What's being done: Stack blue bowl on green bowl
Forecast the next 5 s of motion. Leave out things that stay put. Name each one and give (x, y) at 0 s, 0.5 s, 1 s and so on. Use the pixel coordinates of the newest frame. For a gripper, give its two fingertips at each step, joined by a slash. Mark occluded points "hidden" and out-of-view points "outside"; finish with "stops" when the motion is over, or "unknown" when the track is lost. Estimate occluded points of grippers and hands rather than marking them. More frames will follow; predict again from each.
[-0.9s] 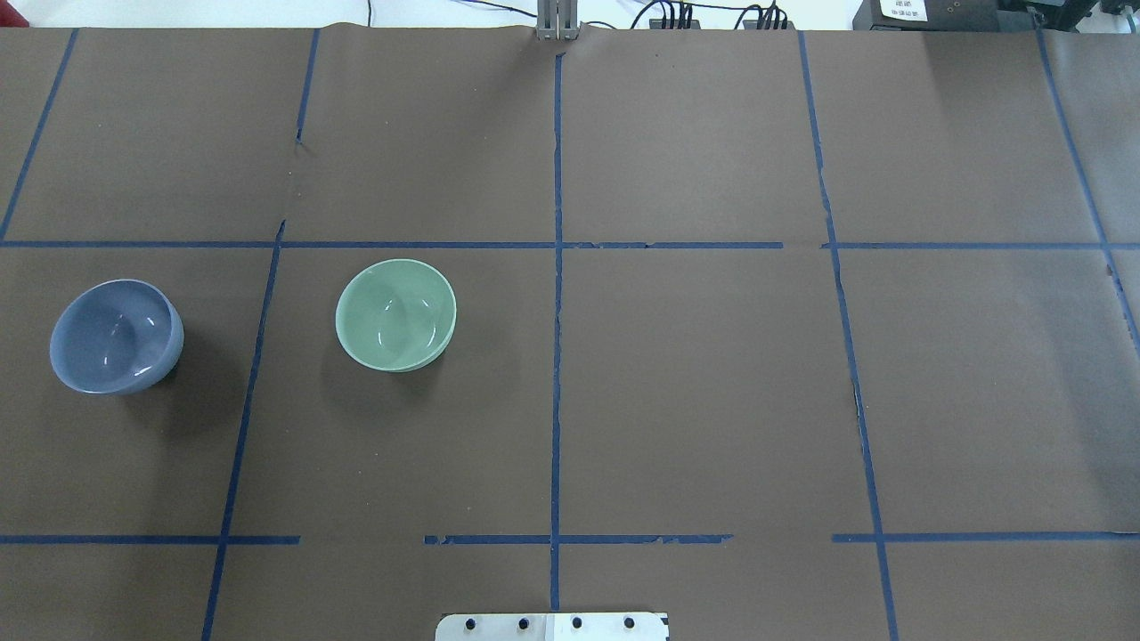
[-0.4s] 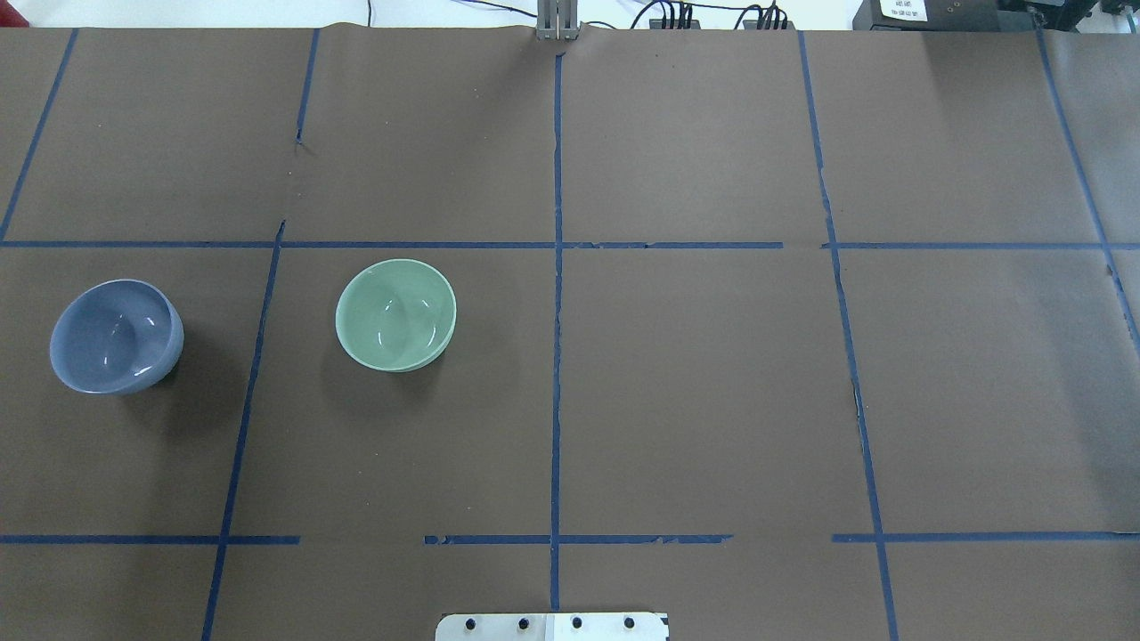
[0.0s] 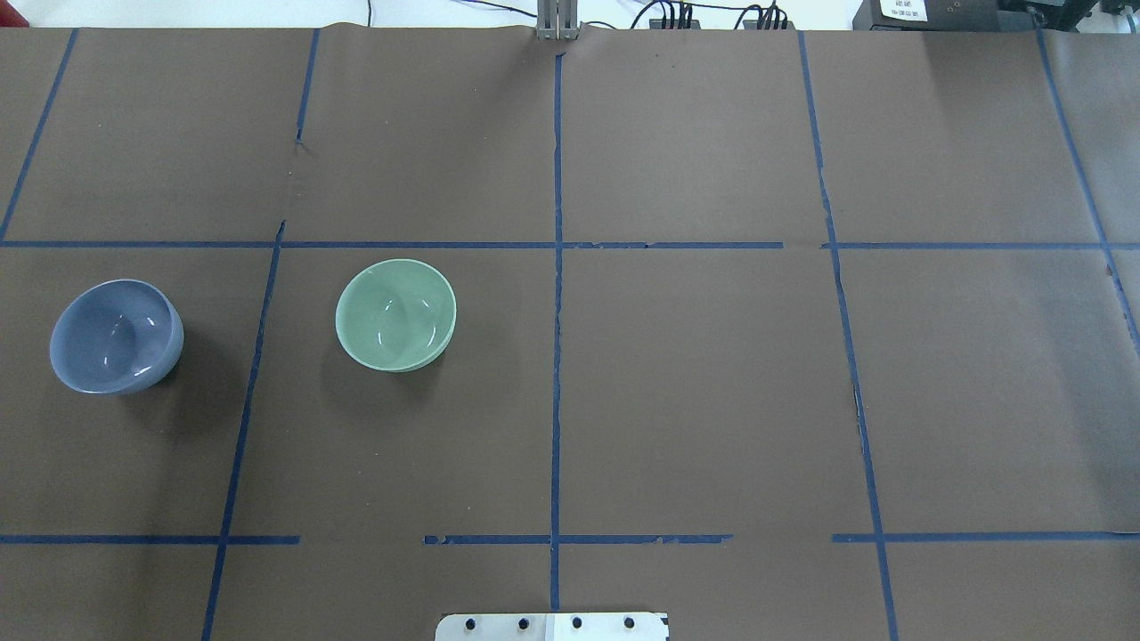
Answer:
blue bowl: (118, 337) (118, 337) (118, 337) (118, 337) (120, 337) (123, 337) (133, 325) (213, 284) (303, 271) (365, 298) (391, 311)
robot's left gripper: outside outside outside outside/(66, 321) (32, 343)/(87, 336) (69, 348)/(72, 348) (72, 335)/(75, 335) (127, 293)/(130, 292) (276, 306)/(279, 305) (327, 338)/(330, 337) (335, 333)/(338, 332)

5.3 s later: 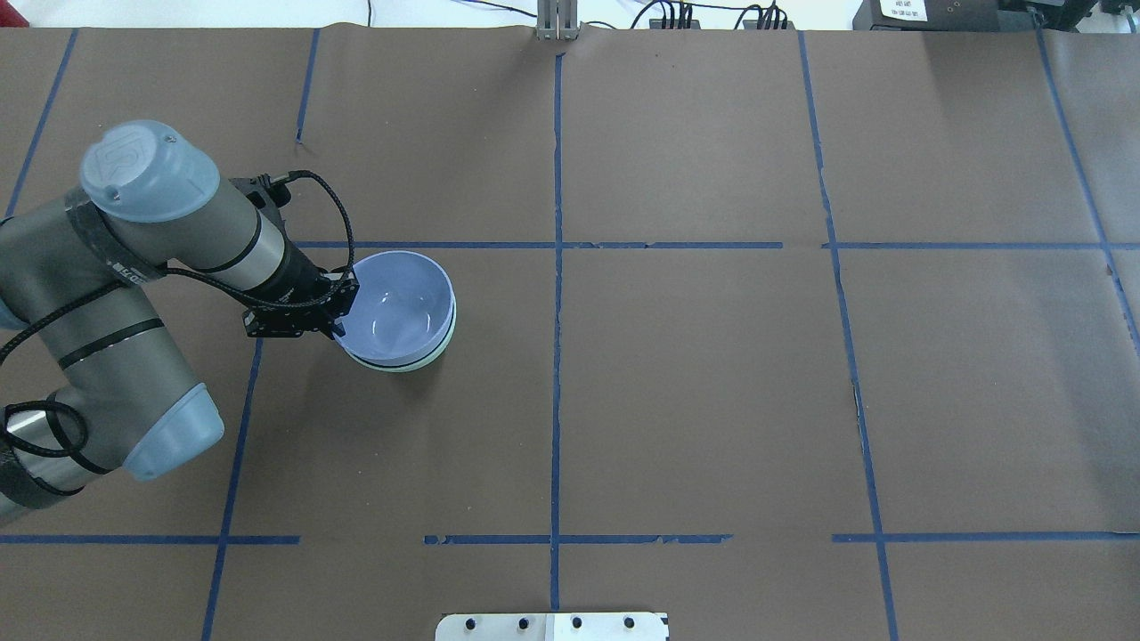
robot's left gripper: (336, 334)/(339, 332) (339, 339)/(341, 337) (320, 343)/(354, 328) (225, 299)/(295, 276) (5, 259)/(81, 263) outside outside outside stops

